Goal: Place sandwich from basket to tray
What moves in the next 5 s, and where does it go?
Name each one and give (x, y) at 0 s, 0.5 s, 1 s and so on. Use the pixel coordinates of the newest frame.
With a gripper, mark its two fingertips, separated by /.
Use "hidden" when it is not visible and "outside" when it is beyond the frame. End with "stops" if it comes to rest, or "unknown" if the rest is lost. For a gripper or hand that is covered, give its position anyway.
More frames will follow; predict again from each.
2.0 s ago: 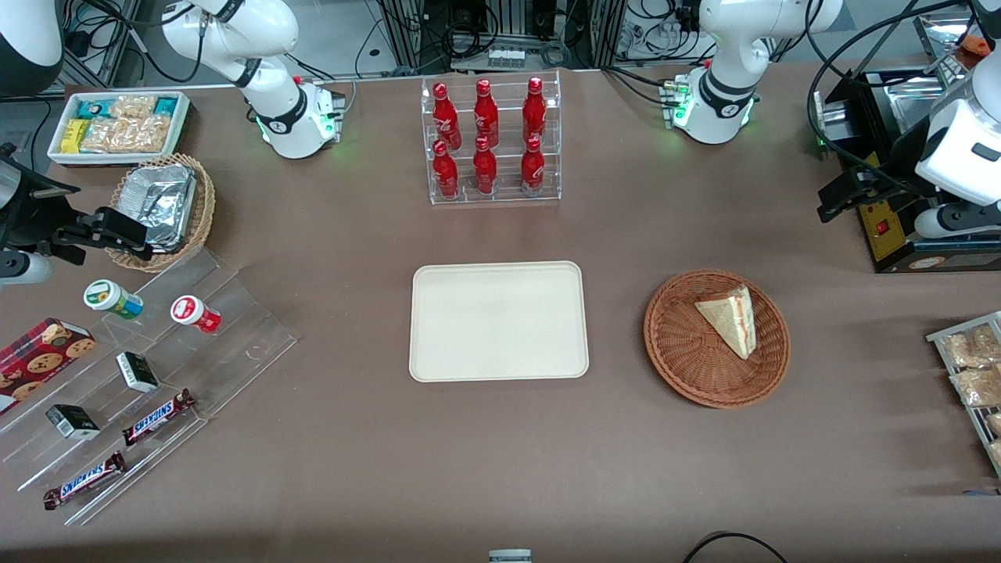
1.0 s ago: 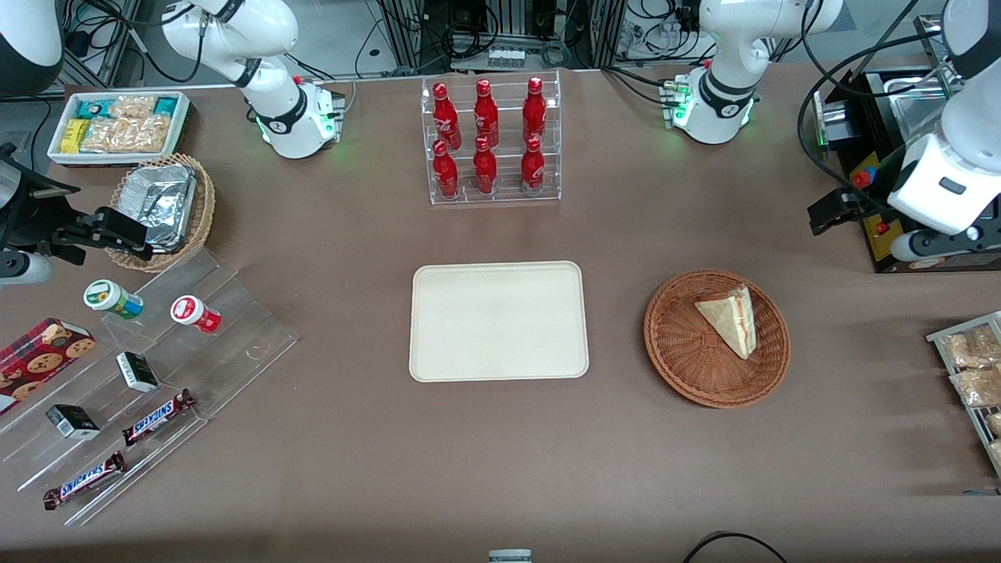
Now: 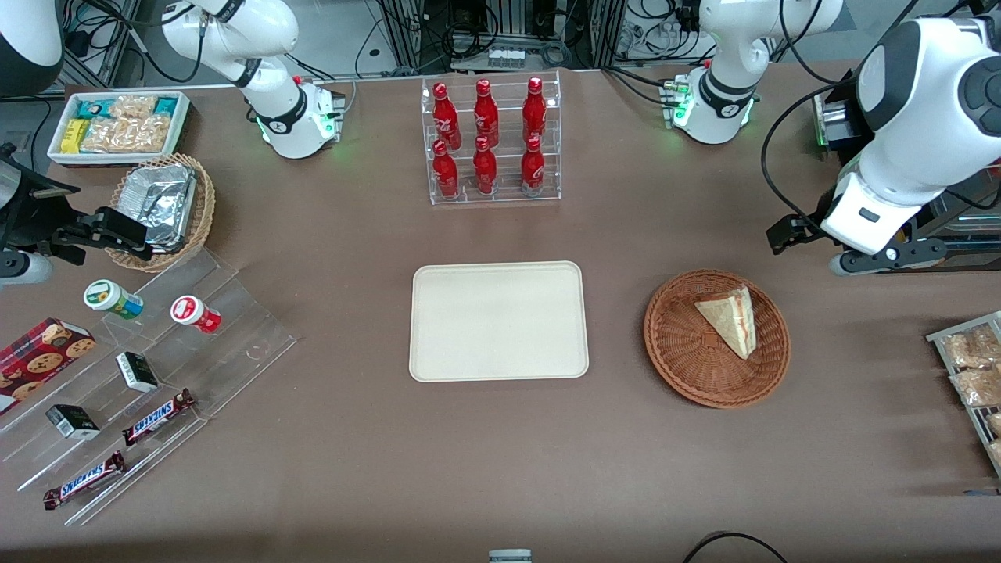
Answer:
triangular sandwich: (730, 319) (730, 319) (730, 319) (730, 319) (730, 319) (730, 319) (731, 319) (732, 319) (735, 320) (750, 315) (765, 308)
gripper: (776, 249)/(831, 240) (762, 270)/(809, 252) (735, 277)/(778, 261) (724, 292)/(766, 277) (722, 296)/(762, 282) (720, 304)/(758, 289) (724, 305)/(747, 296) (732, 303)/(740, 300) (738, 304)/(743, 302) (751, 297)/(756, 295) (771, 289)/(777, 287)

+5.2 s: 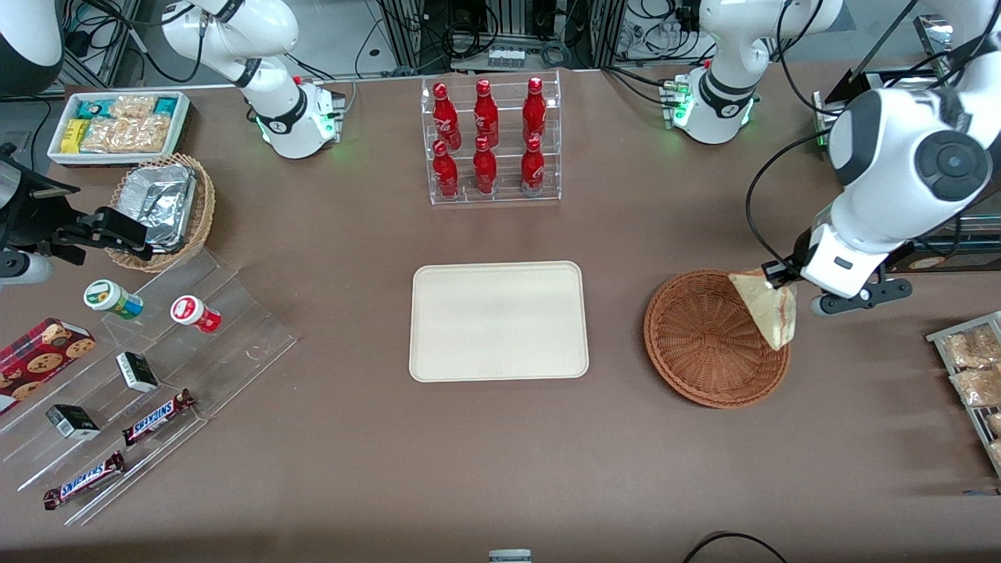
triangular sandwich: (770, 305) (739, 294) (676, 286) (625, 280) (590, 286) (565, 296) (544, 306) (533, 314) stops
gripper: (775, 283)/(782, 281) (746, 271)/(753, 271) (681, 256)/(688, 256) (627, 246)/(634, 246) (585, 251)/(591, 251) (562, 261)/(568, 261) (543, 274)/(549, 274) (532, 282)/(537, 282) (532, 290)/(538, 290) (528, 296)/(541, 297) (506, 291)/(547, 294)

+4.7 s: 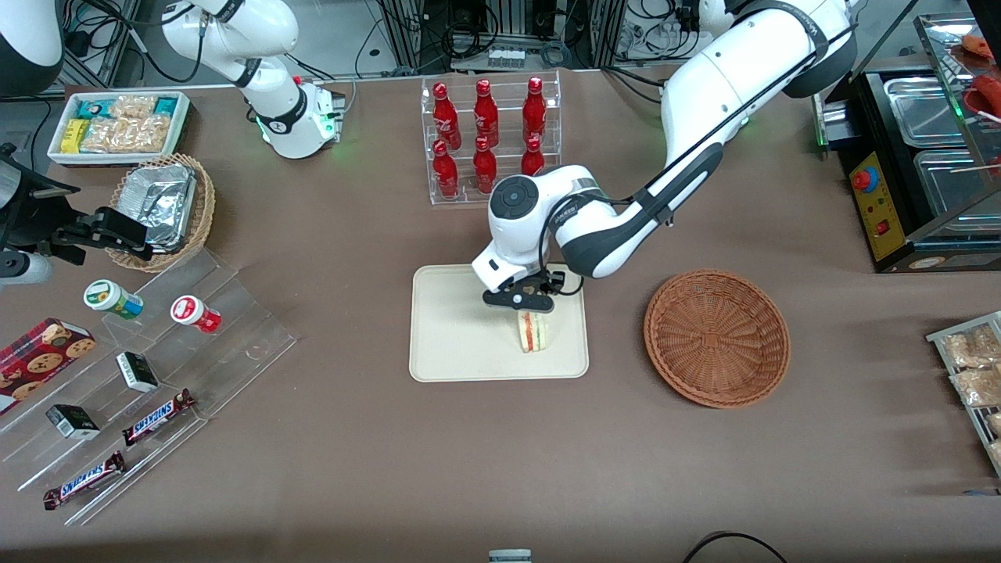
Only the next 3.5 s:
gripper: (520, 294)/(543, 296) (504, 292)/(547, 295) (507, 287)/(552, 288) (520, 276)/(569, 274) (552, 275)/(605, 273) (630, 271)/(689, 275) (716, 255)/(780, 260) (763, 193)/(833, 193)

